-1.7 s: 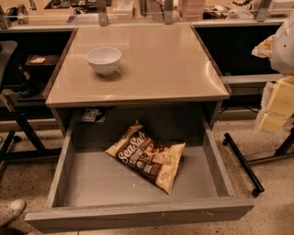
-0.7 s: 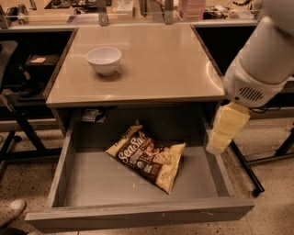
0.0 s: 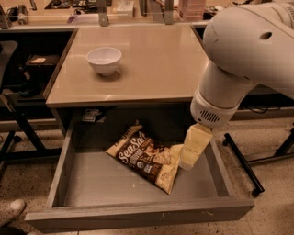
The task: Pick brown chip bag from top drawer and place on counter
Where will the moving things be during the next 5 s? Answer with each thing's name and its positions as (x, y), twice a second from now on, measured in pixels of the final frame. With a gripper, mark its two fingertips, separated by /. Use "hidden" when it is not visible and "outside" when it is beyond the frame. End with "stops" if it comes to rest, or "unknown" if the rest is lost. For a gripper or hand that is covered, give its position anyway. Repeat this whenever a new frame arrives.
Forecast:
robot gripper: (185, 168)/(192, 142) (170, 174)/(178, 148) (153, 179)/(163, 153) (146, 179)/(157, 153) (140, 182)/(153, 155) (134, 185)/(147, 158) (130, 187)/(144, 159) (128, 187)/(144, 160) (133, 182)/(144, 162) (139, 176)/(144, 166) (142, 171)/(144, 166)

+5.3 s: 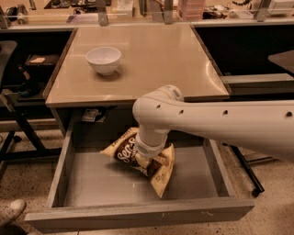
brown chip bag: (143, 157) (148, 155) (157, 146) (168, 129) (184, 100) (184, 97) (181, 83) (176, 60) (171, 49) (170, 53) (168, 57)
robot gripper: (143, 169)/(145, 164) (151, 164)/(154, 159) (161, 154)/(164, 149) (172, 138)/(174, 133) (186, 110)/(189, 105) (186, 107)/(189, 102) (184, 91)/(187, 86) (179, 69)/(182, 64) (174, 57)/(177, 53) (173, 60)/(175, 56) (171, 64)/(174, 59)

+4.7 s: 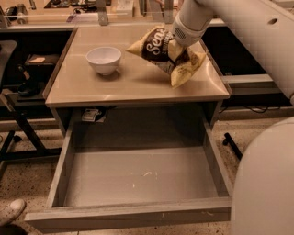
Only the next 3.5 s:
brown chip bag: (169, 55) (168, 58) (167, 59) (169, 62) stops
robot gripper: (172, 61)/(175, 57) (171, 65)/(174, 60) (170, 66)/(173, 61) (165, 70)/(175, 58) (160, 73)/(176, 54) (161, 69)/(181, 46) (183, 44)/(200, 23) (200, 26)/(215, 5)

